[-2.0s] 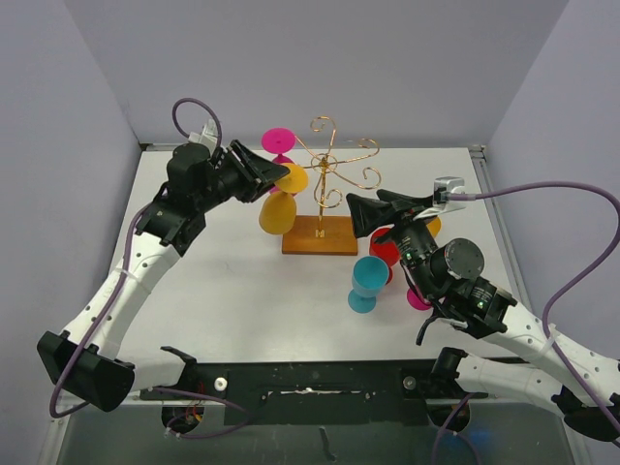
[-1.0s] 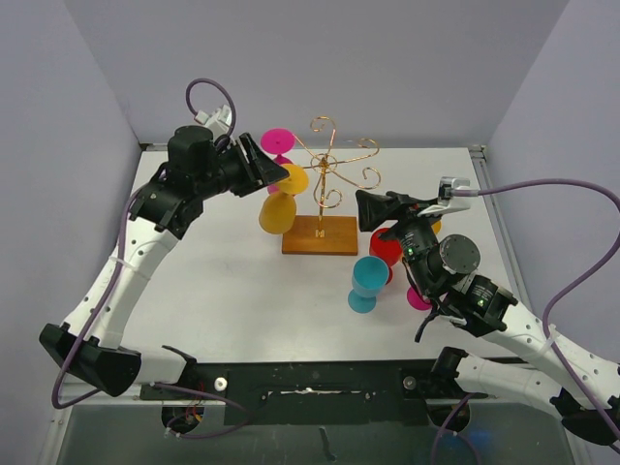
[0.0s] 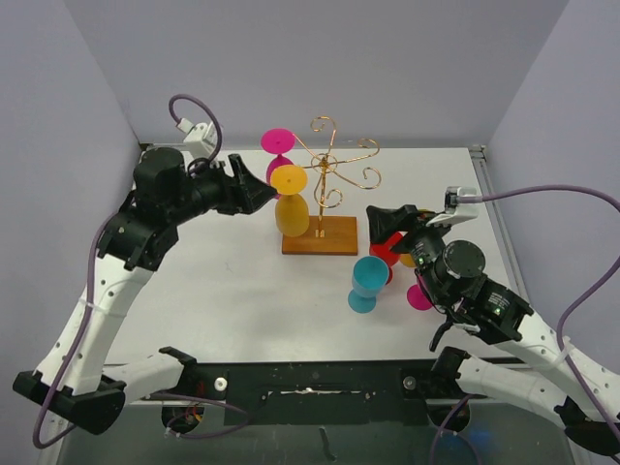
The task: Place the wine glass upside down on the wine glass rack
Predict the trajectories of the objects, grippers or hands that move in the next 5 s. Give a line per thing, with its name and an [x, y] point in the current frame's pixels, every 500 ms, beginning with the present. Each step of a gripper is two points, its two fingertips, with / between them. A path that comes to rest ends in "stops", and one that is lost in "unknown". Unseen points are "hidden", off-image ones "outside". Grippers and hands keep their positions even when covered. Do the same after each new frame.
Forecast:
blue wine glass: [367, 283] [367, 283] [367, 283] [367, 283] [366, 282] [340, 277] [311, 260] [293, 248] [278, 246] [270, 243] [264, 243]
robot's left gripper: [256, 188]/[274, 189] [230, 218]/[250, 221] [226, 210]/[246, 212] [224, 200]/[244, 202] [224, 200]/[243, 201] [223, 201]/[242, 201] [233, 243]/[246, 233] [252, 266]/[256, 249] [259, 270]/[256, 251] [256, 261]/[254, 249] [248, 250]/[247, 244]
robot's right gripper: [372, 205]/[398, 207] [385, 250]/[404, 251] [352, 273]/[365, 271] [353, 277]/[361, 276] [353, 276]/[354, 276] [341, 269]/[341, 269] [315, 259]/[315, 259] [296, 250]/[296, 250] [279, 254]/[279, 254] [269, 250]/[269, 250] [265, 253]/[265, 253]

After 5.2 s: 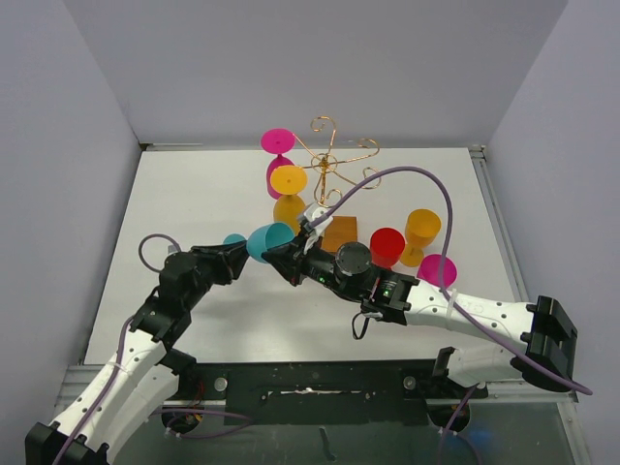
blue wine glass: [263, 243] [260, 243] [258, 239] [254, 239] [242, 227] [238, 218] [237, 209] [235, 204] [228, 194] [244, 160] [336, 98]
robot's left gripper: [248, 247]/[247, 242] [242, 241]/[242, 238] [237, 225]/[237, 225] [232, 219]/[232, 219] [231, 203]/[231, 203] [226, 190]/[226, 190] [232, 188]/[232, 188] [232, 186]/[232, 186] [229, 184]/[230, 185] [190, 177]/[219, 193] [179, 179]/[209, 192]
robot's right gripper: [264, 252]/[264, 252] [264, 257]/[264, 256] [262, 264]/[268, 257] [269, 257]/[281, 245] [289, 220]/[303, 212] [278, 176]/[292, 174] [257, 180]/[268, 181] [239, 169]/[245, 173] [235, 177]/[235, 177] [248, 146]/[248, 146] [368, 78]/[368, 78]

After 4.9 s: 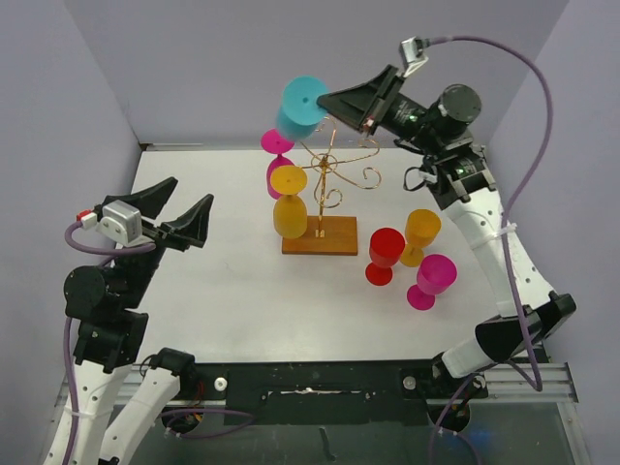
blue wine glass: [302, 108] [412, 76] [413, 101] [385, 122] [357, 135] [350, 143] [350, 148] [356, 152] [365, 155] [378, 157] [381, 155]
robot's left gripper: [178, 177]/[208, 191] [189, 186]/[217, 198] [201, 193]/[226, 203] [204, 193]/[228, 203] [205, 193]/[228, 203] [205, 193]/[228, 202] [205, 193]/[229, 202] [204, 193]/[228, 202] [202, 194]/[226, 202] stops
robot's right gripper: [318, 100]/[318, 100] [429, 70]/[429, 70] [424, 89]/[424, 89] [392, 108]/[392, 108] [364, 121]/[364, 121] [355, 128]/[355, 128] [355, 130]/[355, 130] [361, 136]/[361, 136] [368, 136]/[368, 136] [380, 137]/[380, 137] [382, 136]/[382, 136]

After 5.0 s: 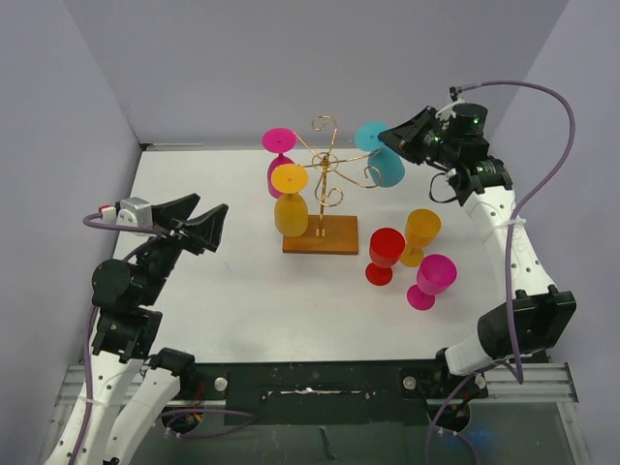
blue wine glass: [381, 155] [379, 157] [370, 162] [364, 166] stops
orange wine glass: [419, 235] [419, 235] [419, 235] [419, 235] [419, 235] [419, 235] [420, 235] [421, 234] [438, 207] [463, 162] [443, 115]
robot's left gripper: [199, 194]/[223, 202] [199, 194]/[223, 202] [198, 195]/[222, 202] [196, 196]/[221, 203] [192, 200]/[217, 205] [191, 203]/[218, 208] [193, 202]/[220, 208] [194, 202]/[221, 208] [199, 190]/[225, 198] [221, 157]/[239, 164] [247, 128]/[258, 125]
robot's right gripper: [382, 136]/[382, 136] [378, 129]/[379, 130] [376, 129]/[382, 134] [377, 123]/[393, 131] [418, 121]/[438, 133] [412, 213]/[429, 220] [407, 219]/[413, 220] [409, 221]/[409, 221] [423, 199]/[423, 199] [463, 165]/[463, 165] [453, 120]/[453, 120]

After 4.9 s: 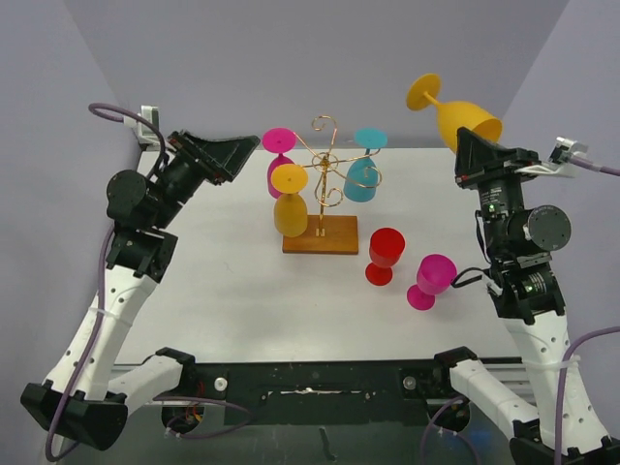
orange wine glass: [458, 118] [388, 105] [325, 122] [316, 122] [310, 129] [303, 132] [296, 144] [299, 161] [308, 177] [317, 193] [322, 200]
robot's left gripper: [243, 136]/[255, 136] [284, 125]/[290, 116] [293, 118]/[295, 107] [287, 119]/[288, 111] [287, 116]/[287, 112] [283, 109]/[283, 109] [276, 114]/[276, 114] [289, 136]/[289, 136] [325, 171]/[325, 171] [326, 183]/[326, 183] [323, 183]/[323, 183]
robot's right gripper: [461, 127]/[461, 127] [387, 118]/[387, 118] [329, 142]/[329, 142] [324, 145]/[324, 145] [316, 153]/[316, 153] [315, 167]/[315, 167] [323, 176]/[342, 166] [335, 187]/[355, 175] [337, 186]/[352, 179] [326, 181]/[335, 183] [331, 172]/[336, 177]

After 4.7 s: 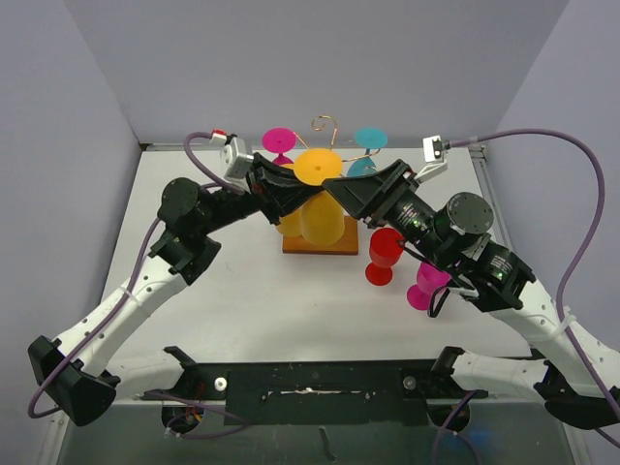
orange wine glass: [320, 198] [322, 200] [325, 203] [339, 205] [373, 205] [409, 192] [411, 181] [394, 181] [376, 185] [365, 186] [364, 190]
robot's left gripper: [323, 182]/[323, 182] [323, 186]/[323, 186] [323, 192]/[323, 193] [317, 196]/[319, 204] [306, 191]/[310, 201] [239, 191]/[253, 196] [207, 199]/[223, 199] [205, 201]/[222, 201] stops
robot's right gripper: [326, 179]/[333, 183] [330, 172]/[335, 176] [329, 179]/[329, 179] [342, 185]/[342, 185] [383, 182]/[383, 182] [414, 178]/[414, 178] [422, 157]/[422, 157] [400, 159]/[400, 159] [382, 162]/[382, 162] [371, 162]/[371, 162] [368, 166]/[368, 167]

